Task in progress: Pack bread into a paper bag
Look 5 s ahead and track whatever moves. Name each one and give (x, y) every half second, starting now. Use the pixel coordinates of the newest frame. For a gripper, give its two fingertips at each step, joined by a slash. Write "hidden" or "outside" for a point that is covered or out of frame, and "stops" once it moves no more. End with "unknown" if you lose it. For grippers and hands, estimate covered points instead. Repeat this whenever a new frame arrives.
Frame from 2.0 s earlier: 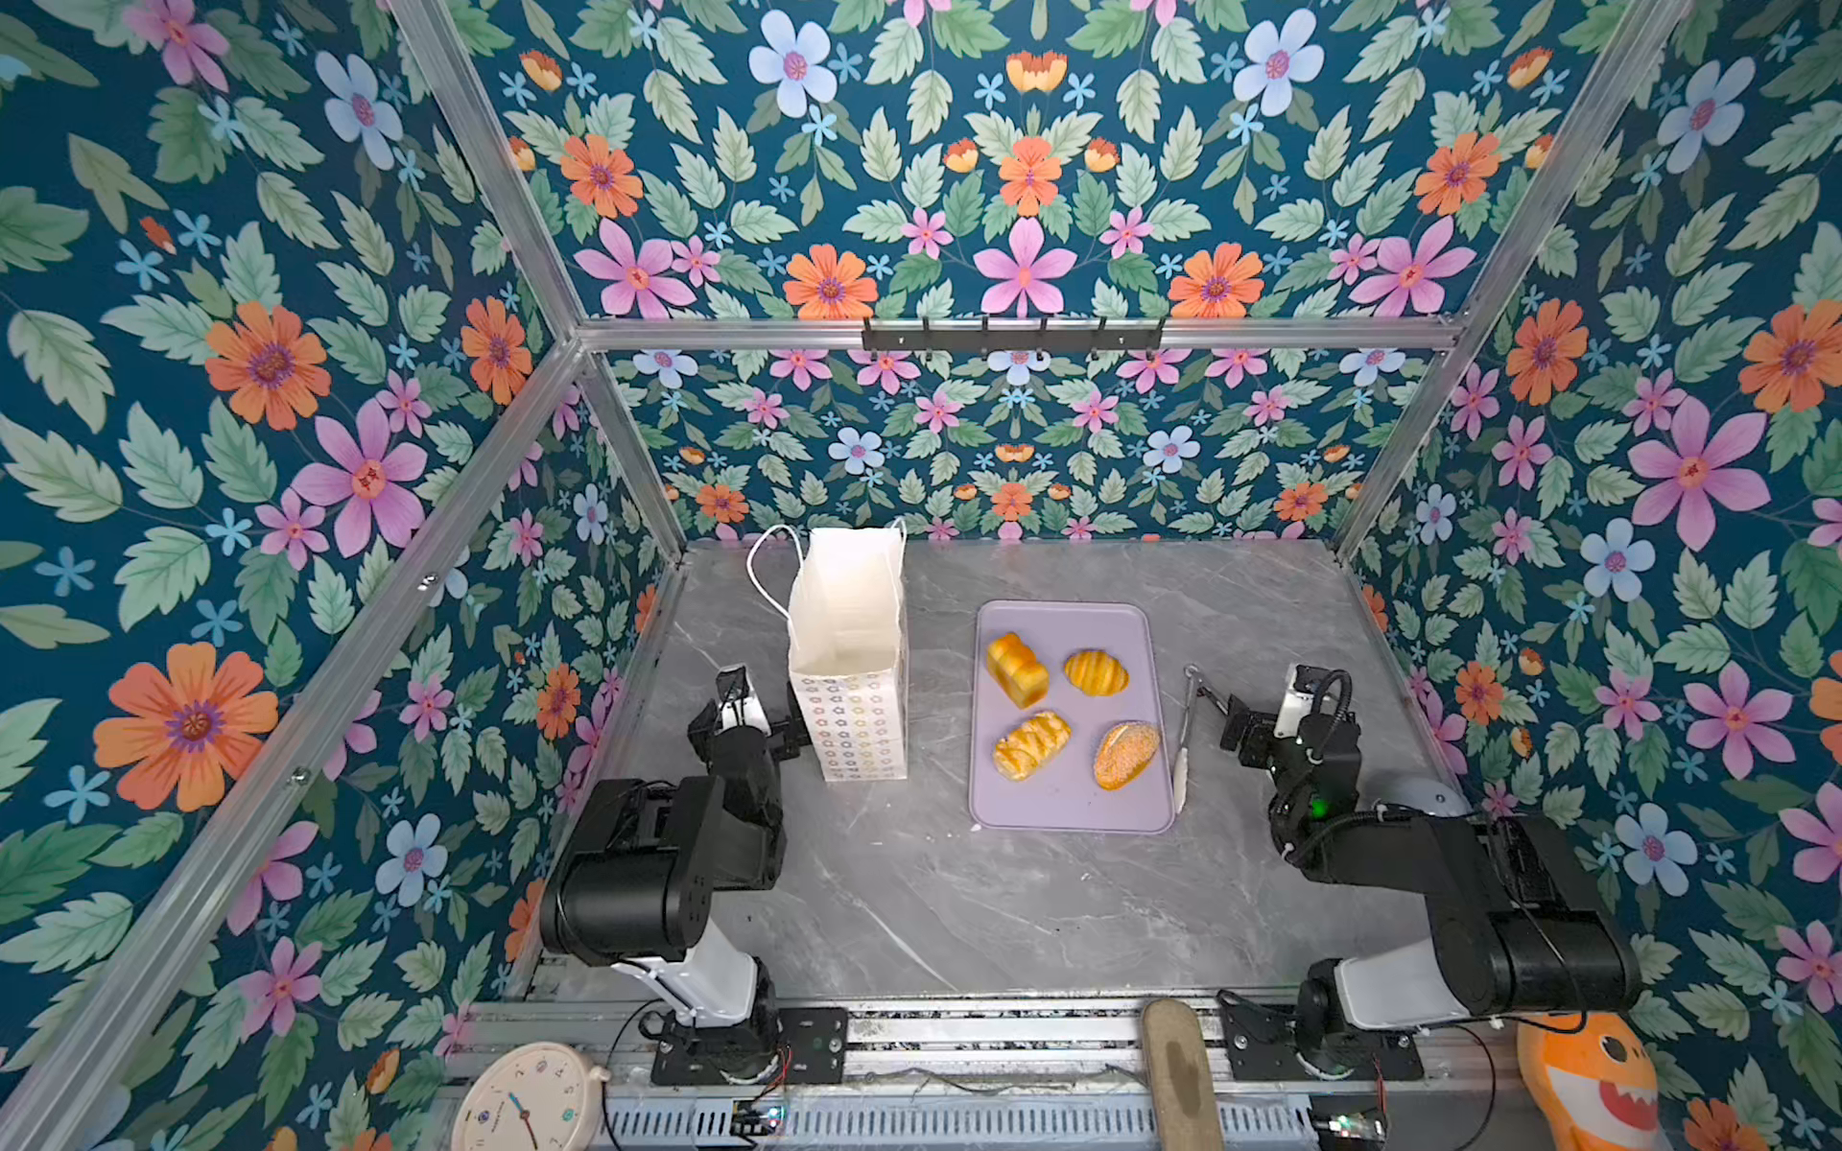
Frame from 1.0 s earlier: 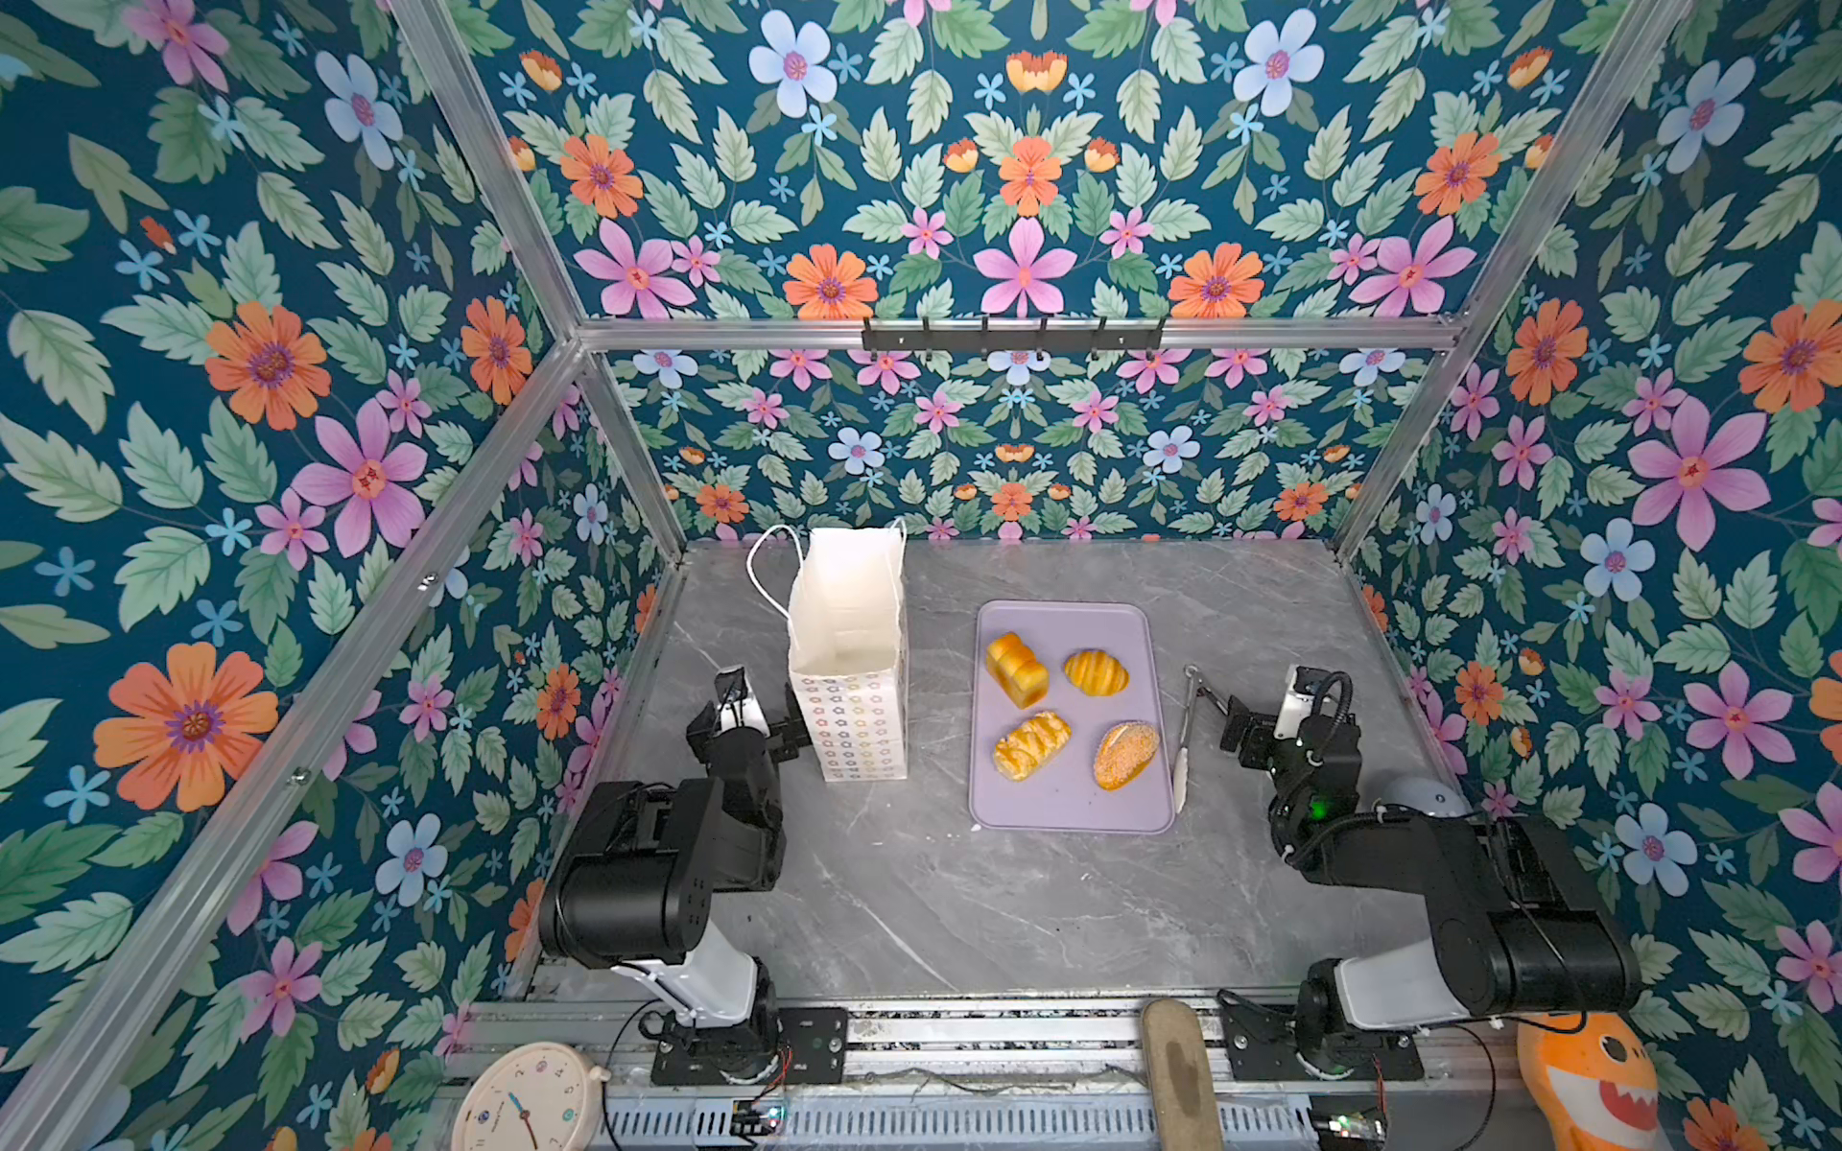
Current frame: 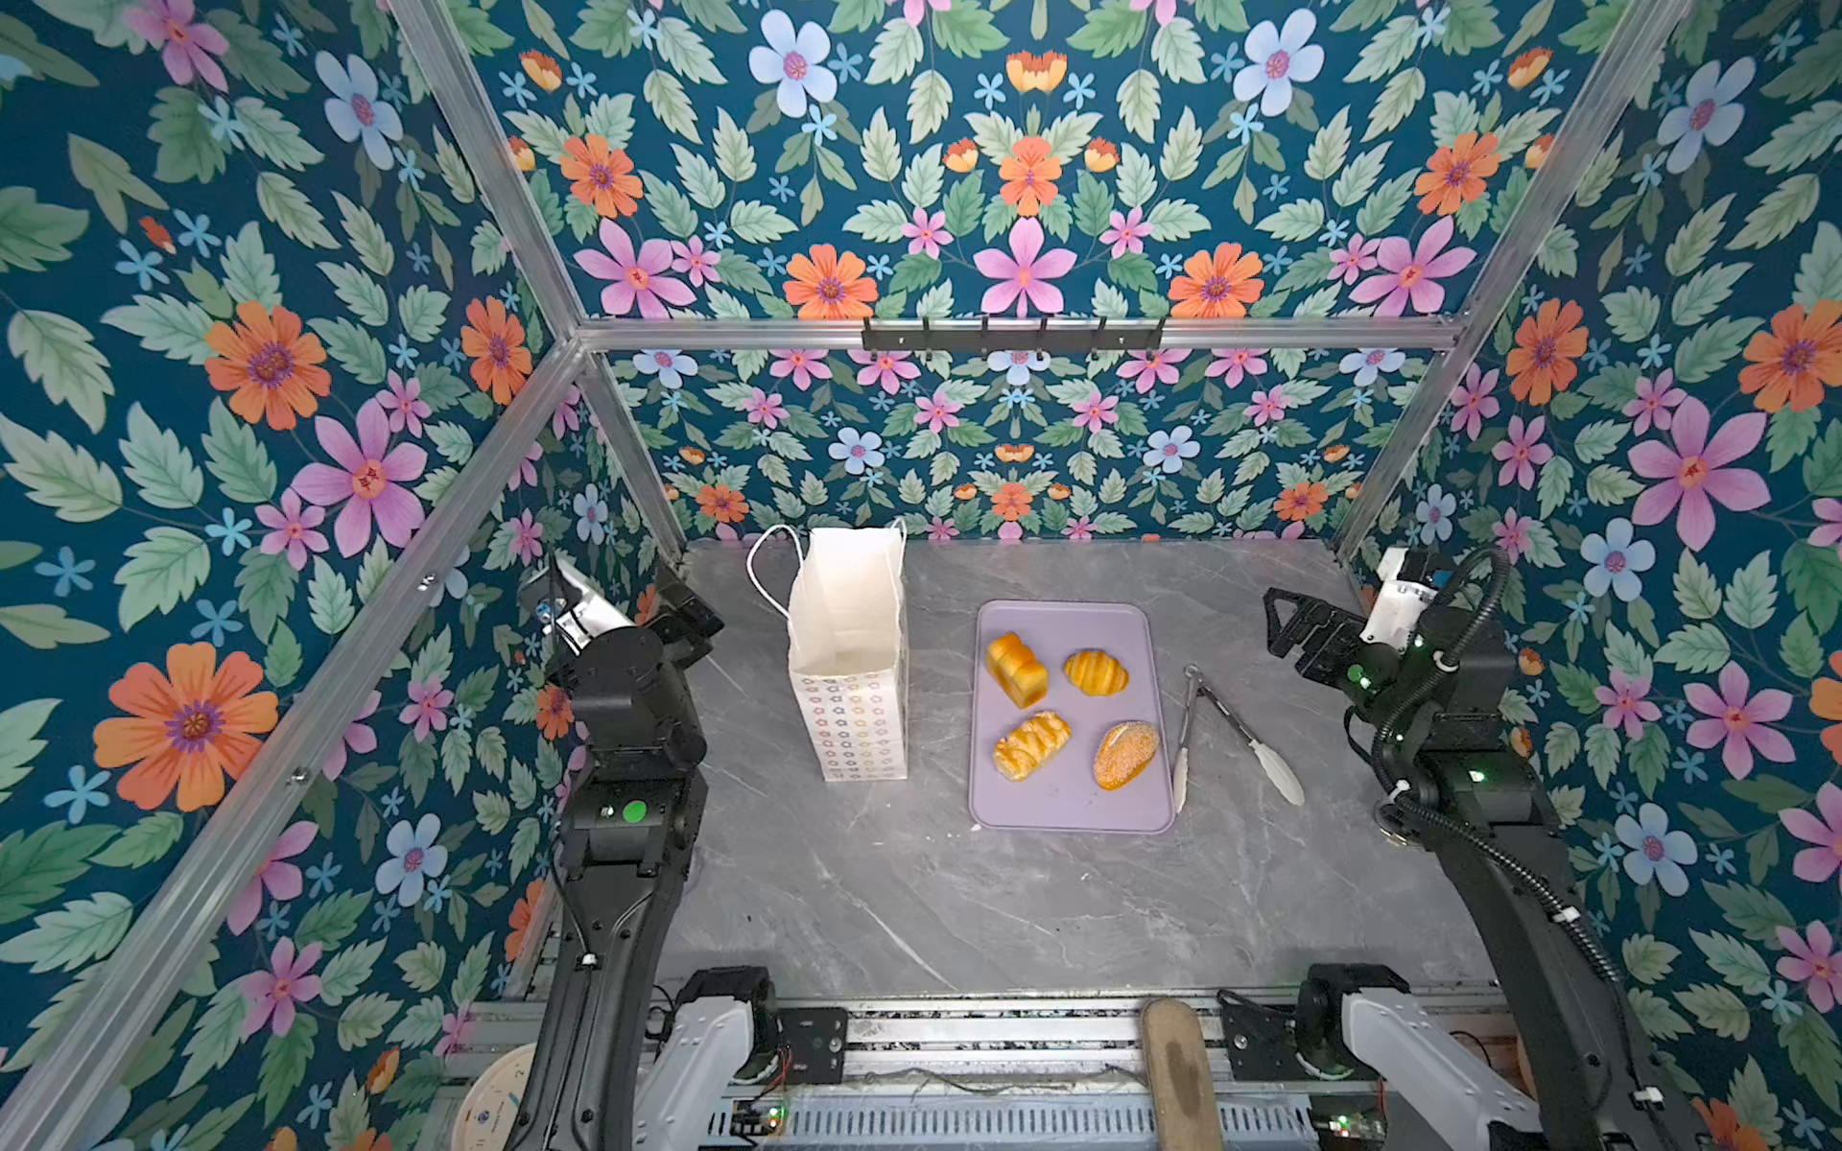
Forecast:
metal tongs with white tips: (1220, 745) (1220, 745) (1220, 745) (1220, 745) (1220, 745) (1220, 745) (1220, 745) (1220, 745) (1226, 740) (1224, 732) (1221, 686)
oval bread roll: (1125, 754) (1125, 754) (1125, 754) (1125, 754) (1125, 754) (1125, 754) (1125, 754) (1125, 754) (1125, 754) (1125, 754) (1104, 722)
robot's left gripper: (588, 617)/(664, 566) (877, 537)/(968, 547) (970, 549)/(1056, 574) (950, 559)/(1030, 580) (922, 574)/(993, 586) (952, 600)/(1015, 613) (972, 604)/(1032, 618) (975, 605)/(1035, 619) (978, 607)/(1038, 620) (986, 609)/(1046, 622) (998, 605)/(1057, 618)
robot's right gripper: (1270, 593)/(1333, 619) (1274, 612)/(1320, 651) (1263, 638)/(1308, 680) (1230, 654)/(1275, 689) (1192, 681)/(1234, 703) (1210, 697)/(1253, 713) (1223, 721)/(1260, 732) (1226, 727)/(1257, 736) (1240, 730)/(1252, 733) (1239, 728)/(1248, 730) (1264, 690)/(1271, 692)

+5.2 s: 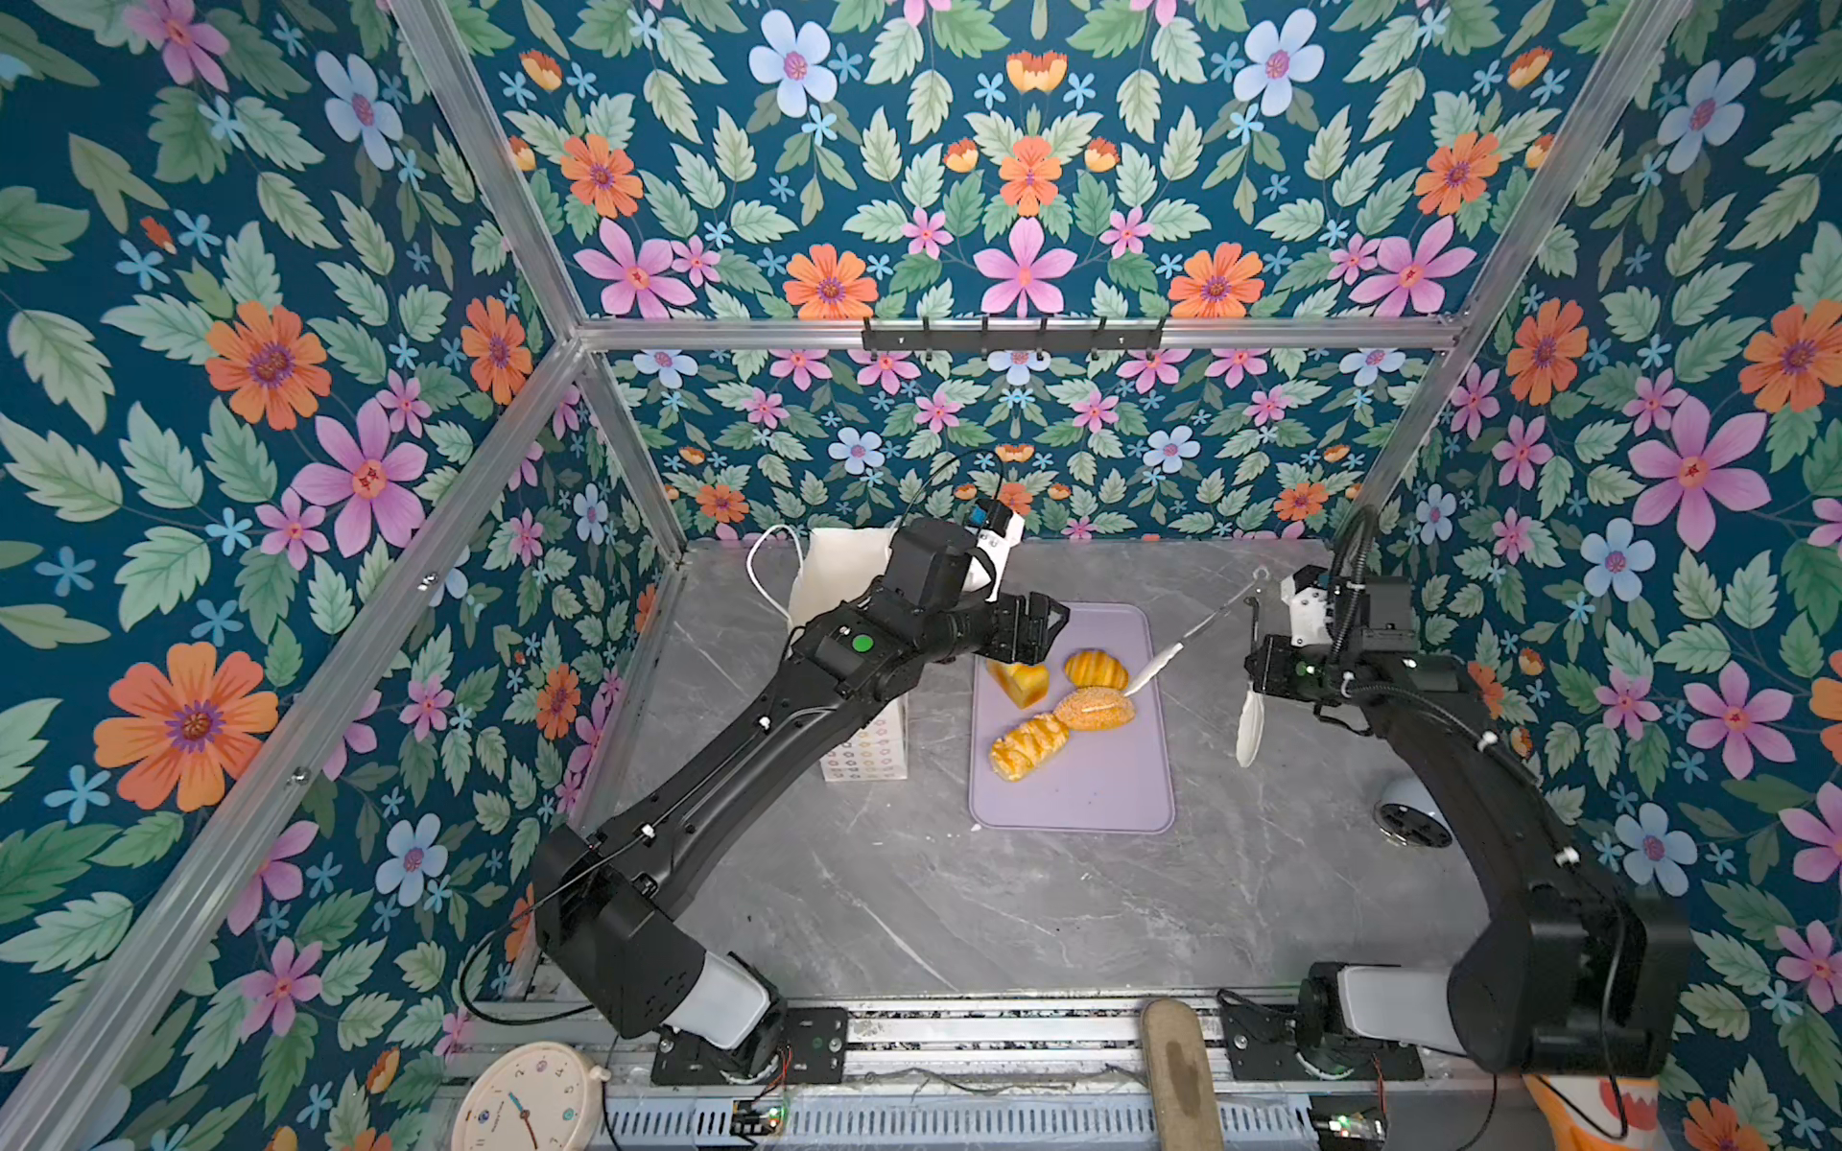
metal tongs with white tips: (1220, 665) (1191, 640) (1190, 652) (1191, 668) (1189, 676) (1186, 678) (1167, 664) (1140, 677) (1130, 706) (1133, 722) (1137, 725)
robot's left gripper: (1009, 599)/(1066, 613) (1086, 590)/(1129, 611) (1171, 629)/(1194, 658) (1193, 654)/(1201, 675) (1201, 663)/(1207, 677) (1203, 685)/(1204, 687) (1184, 682)/(1186, 686) (1144, 696)/(1146, 702) (1139, 735)/(1140, 740) stops
robot's right gripper: (1246, 662)/(1252, 663) (1205, 618)/(1207, 616) (1202, 612)/(1203, 606) (1195, 630)/(1195, 624) (1194, 633)/(1195, 627) (1199, 640)/(1200, 633) (1201, 683)/(1218, 616) (1197, 698)/(1201, 625) (1180, 701)/(1182, 638) (1162, 726)/(1161, 659) (1157, 719)/(1155, 662)

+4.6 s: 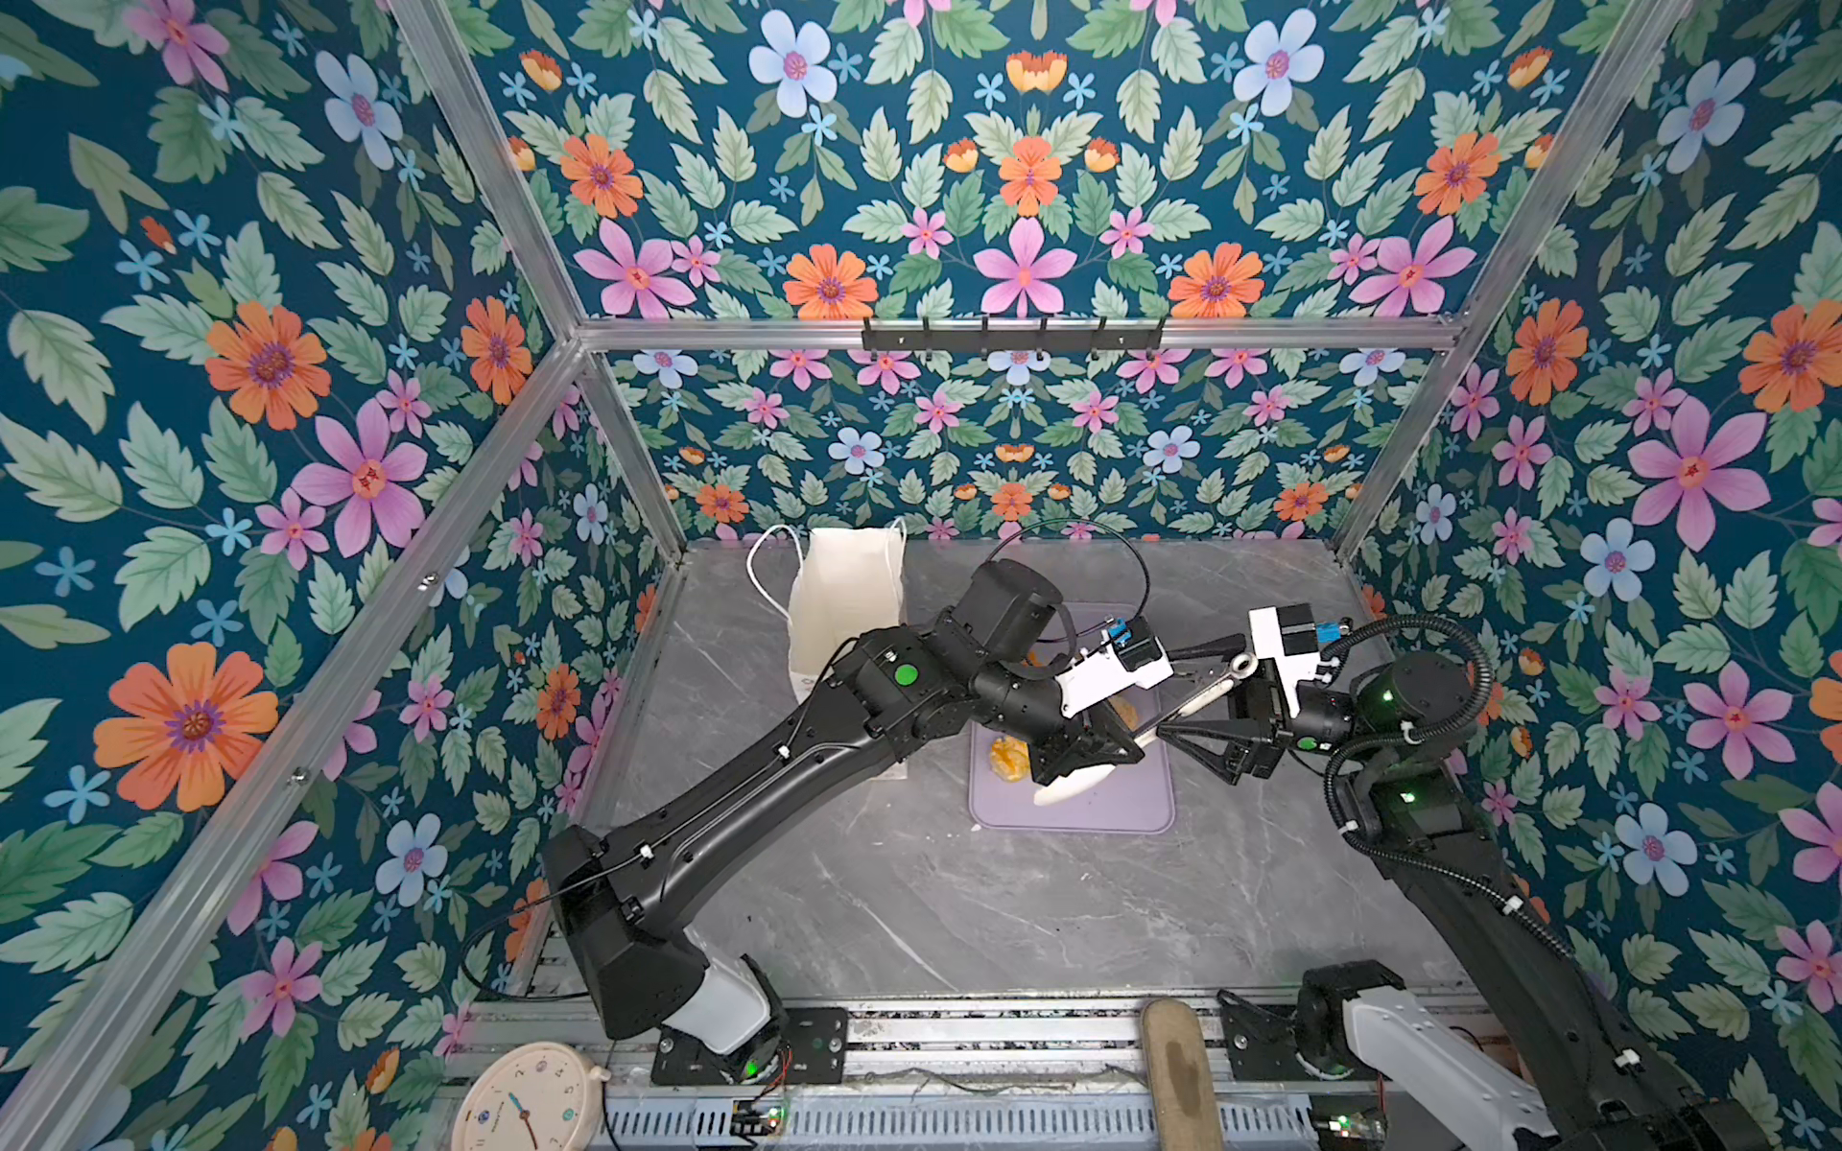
metal tongs with white tips: (1134, 725) (1138, 725) (1141, 724) (1143, 722) (1145, 720) (1155, 719) (1168, 719) (1176, 717) (1169, 715) stops
robot's left gripper: (1140, 749)/(1142, 755) (1141, 746)/(1143, 751) (1139, 749)/(1141, 755) (1140, 745)/(1142, 751) (1113, 699)/(1142, 779) (1097, 698)/(1125, 772) (1119, 735)/(1131, 783) (1125, 746)/(1130, 763) (1124, 745)/(1129, 762) (1110, 742)/(1115, 757) (1107, 732)/(1112, 746)
robot's right gripper: (1159, 724)/(1158, 660) (1156, 720)/(1155, 662) (1157, 725)/(1154, 673) (1160, 722)/(1156, 688) (1159, 716)/(1156, 696) (1169, 721)/(1164, 702) (1177, 727)/(1173, 706) (1180, 724)/(1176, 700) (1176, 727)/(1167, 679) stops

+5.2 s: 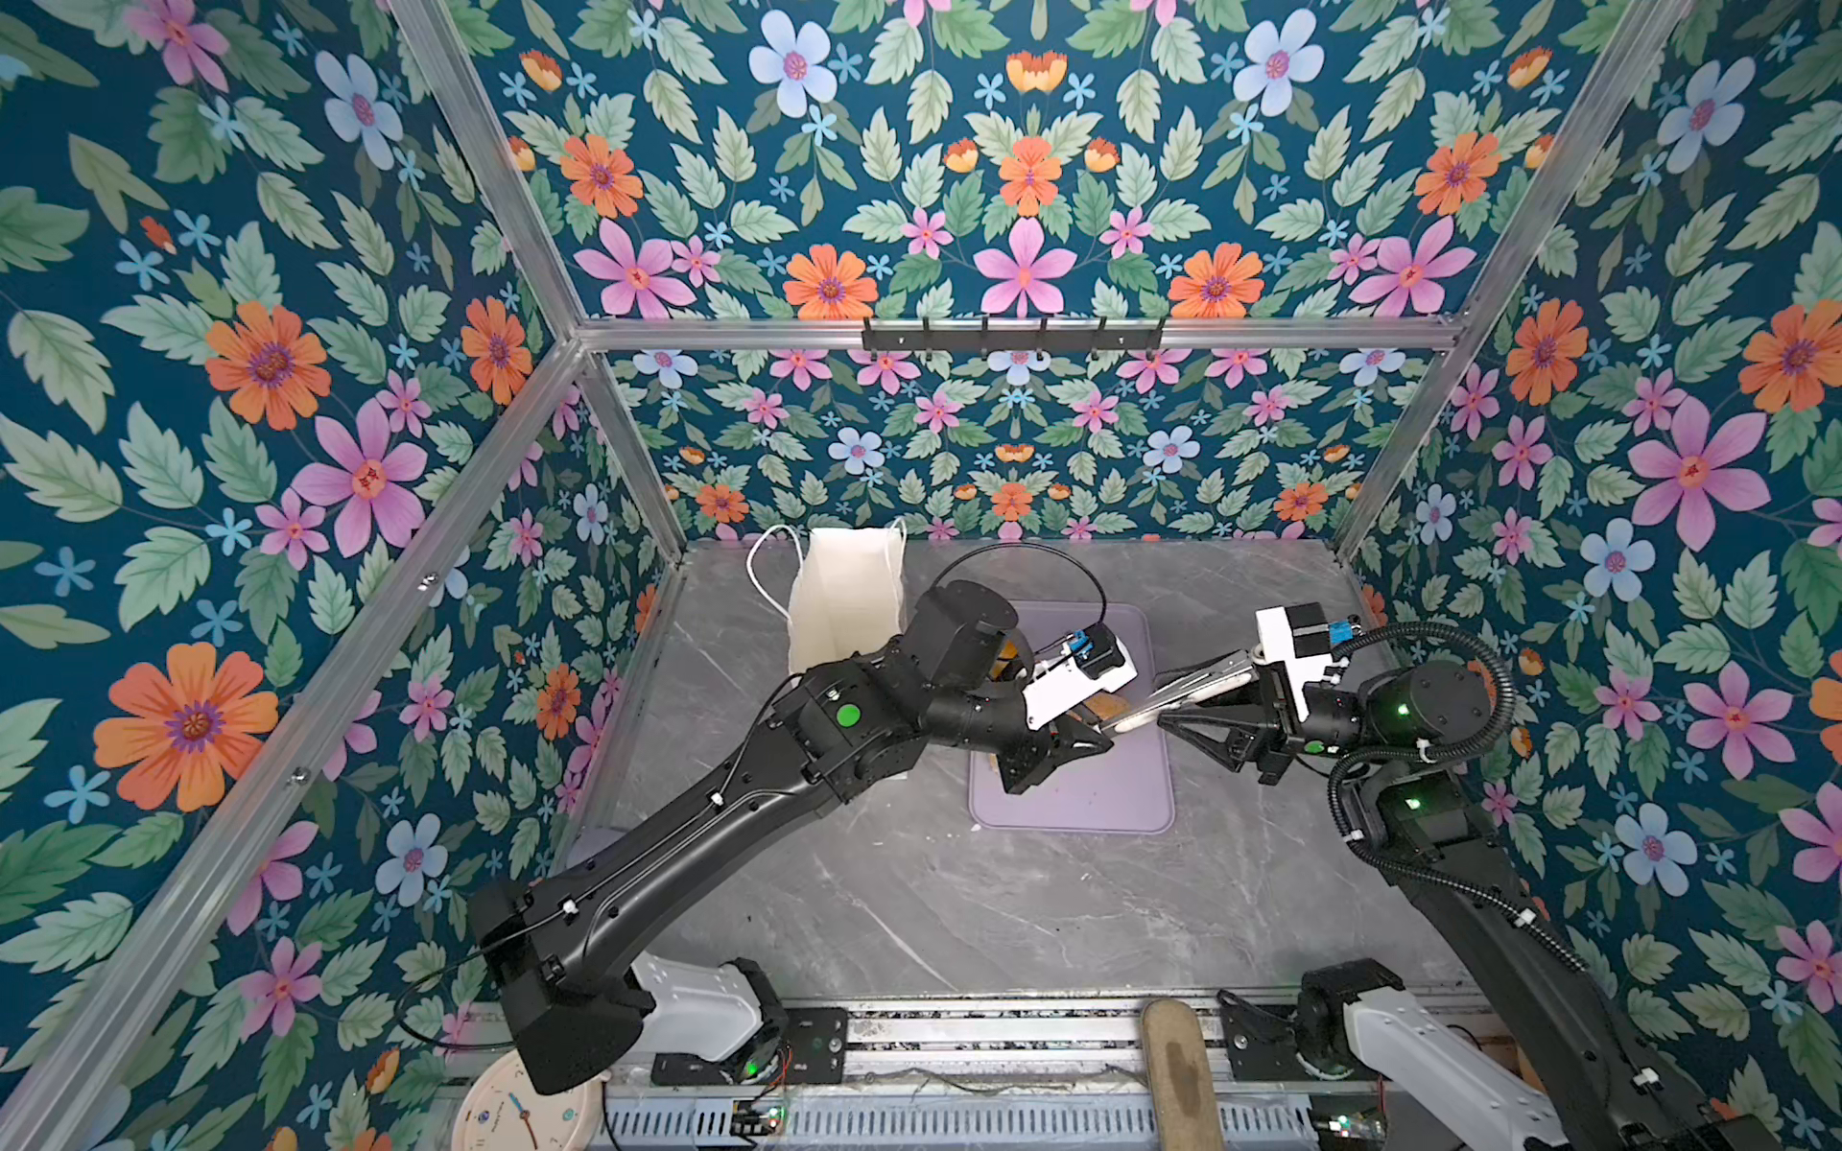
white paper bag: (849, 653) (849, 653) (849, 653) (849, 653) (849, 653) (849, 653) (849, 653) (854, 654) (872, 661) (886, 681) (895, 678)
metal tongs with white tips: (1154, 708) (1148, 705) (1135, 689) (1142, 682) (1145, 682) (1146, 682) (1143, 682) (1140, 682) (1138, 681) stops
robot's left gripper: (1104, 728)/(1110, 742) (1084, 674)/(1119, 762) (918, 555)/(1003, 599) (784, 550)/(878, 553) (728, 563)/(825, 554) (736, 615)/(807, 598) (784, 620)/(807, 615) (800, 625)/(801, 625) (827, 636)/(827, 636) (835, 654)/(835, 654) (842, 651)/(842, 651)
robot's right gripper: (1160, 715)/(1156, 681) (1157, 707)/(1154, 688) (1151, 686)/(1156, 668) (1154, 674)/(1167, 654) (1155, 676)/(1169, 656) (1155, 676)/(1169, 656) (1152, 678)/(1164, 659) (1150, 675)/(1162, 656) (1150, 674)/(1162, 656) (1141, 672)/(1151, 657) (1133, 666)/(1147, 651)

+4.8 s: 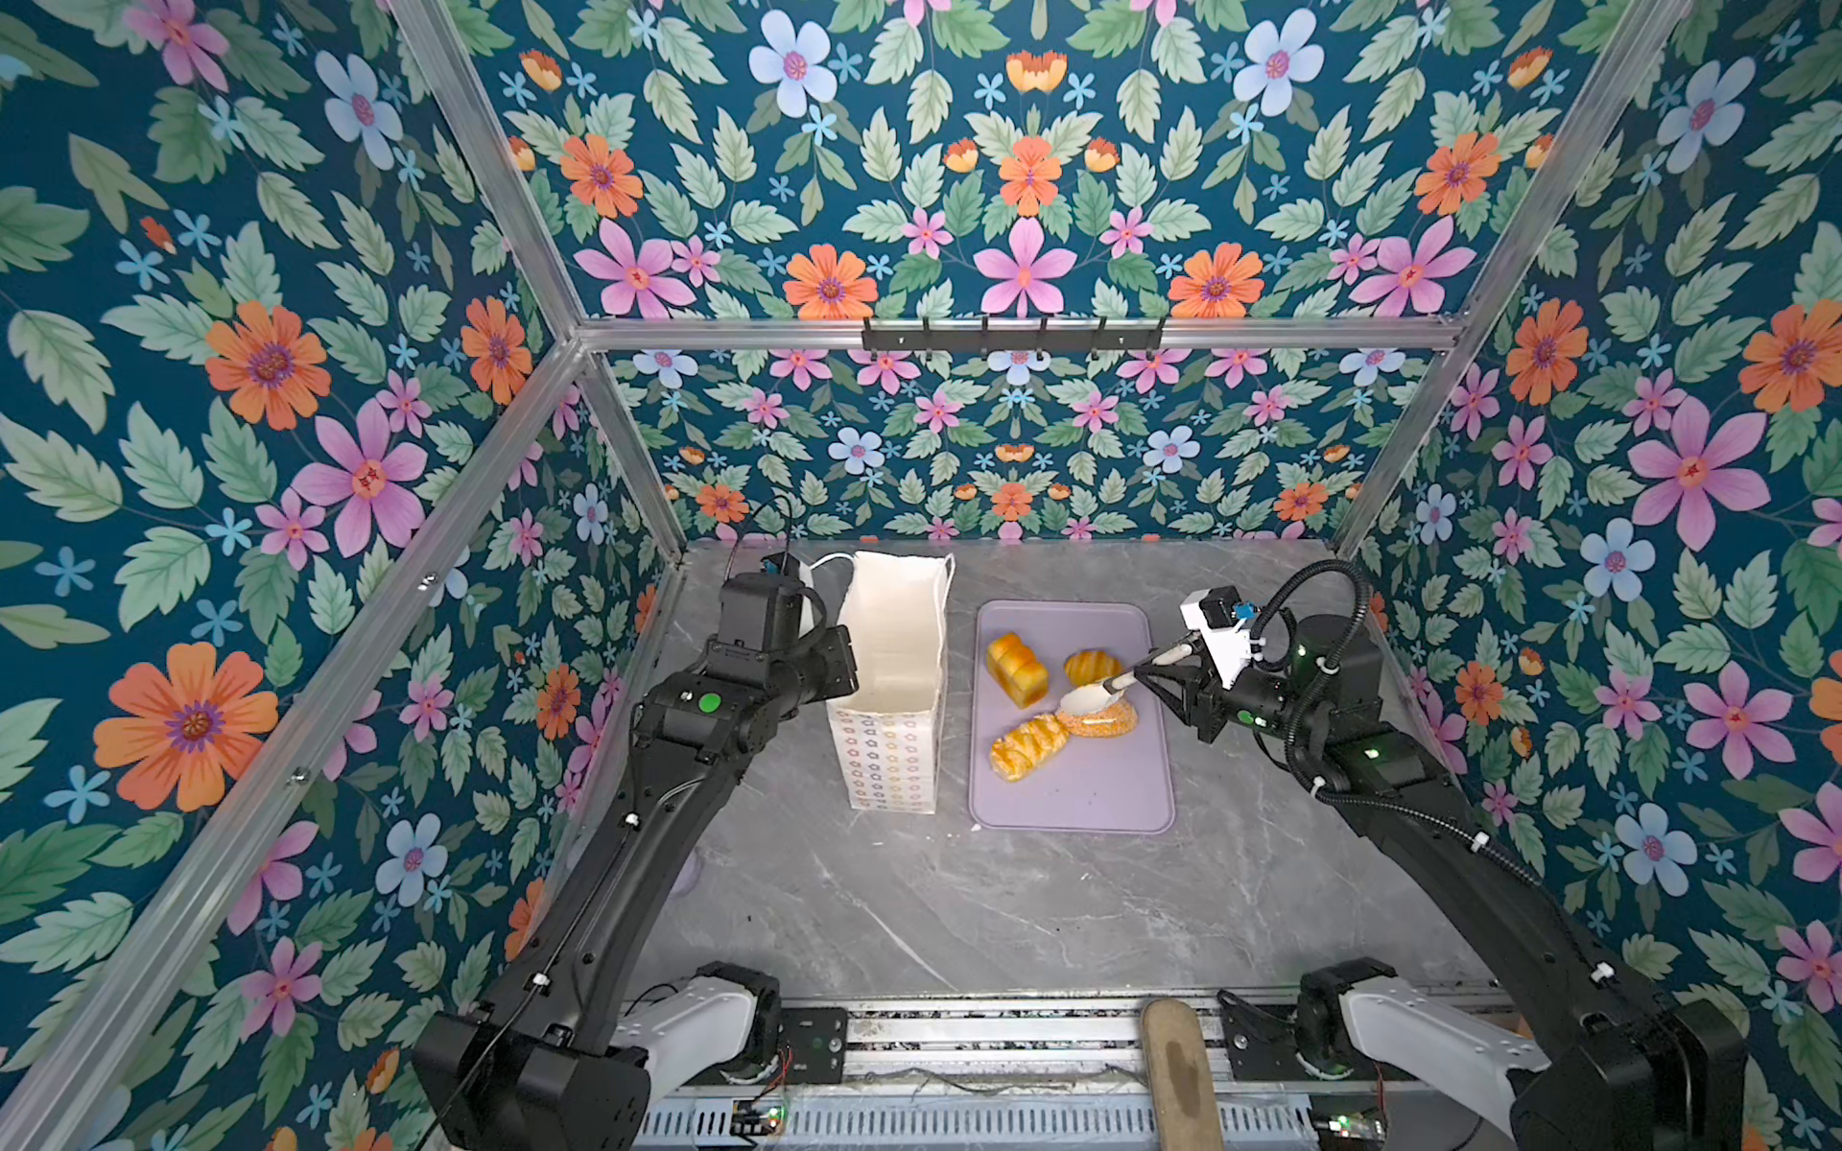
metal tongs with white tips: (1131, 676) (1137, 650) (1131, 619) (1131, 634) (1130, 639) (1128, 639) (1128, 639) (1128, 639) (1125, 641) stops
robot's right gripper: (1134, 670)/(1147, 656) (1137, 647)/(1152, 628) (1134, 617)/(1146, 594) (1128, 633)/(1139, 607) stops

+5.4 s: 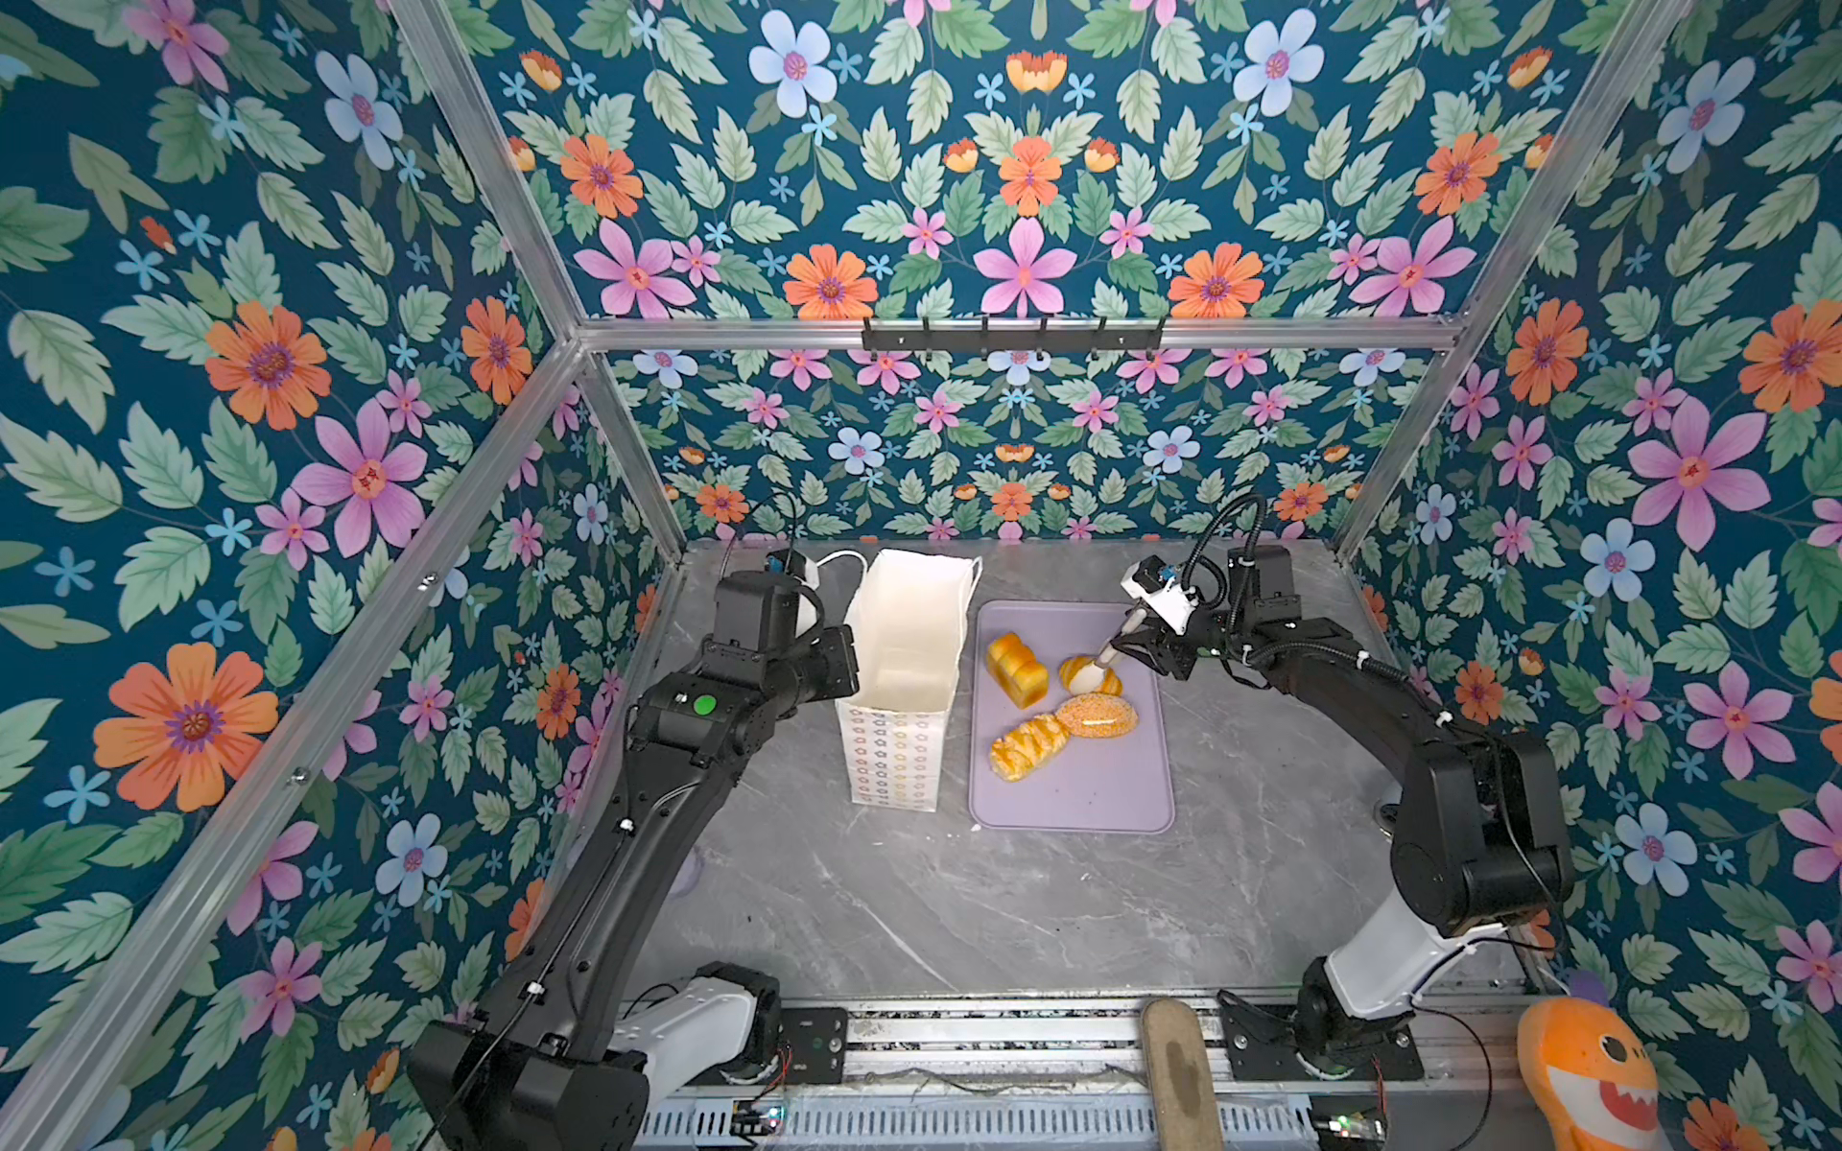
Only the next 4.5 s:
metal tongs with white tips: (1114, 645) (1112, 645) (1117, 635) (1128, 586) (1080, 562) (1000, 554) (940, 557) (918, 581) (907, 601) (904, 616)
striped croissant: (1088, 676) (1088, 676) (1089, 667) (1072, 613) (1014, 589) (940, 588) (898, 593) (903, 612) (902, 632) (903, 651)
robot's right gripper: (1113, 642)/(1127, 617) (1110, 645)/(1124, 621) (1115, 636)/(1125, 618) (1129, 581)/(1141, 559) (1101, 551)/(1109, 520) (1013, 532)/(1025, 506) (946, 547)/(962, 528) (911, 579)/(928, 561) (898, 591)/(914, 574) (893, 609)/(908, 592)

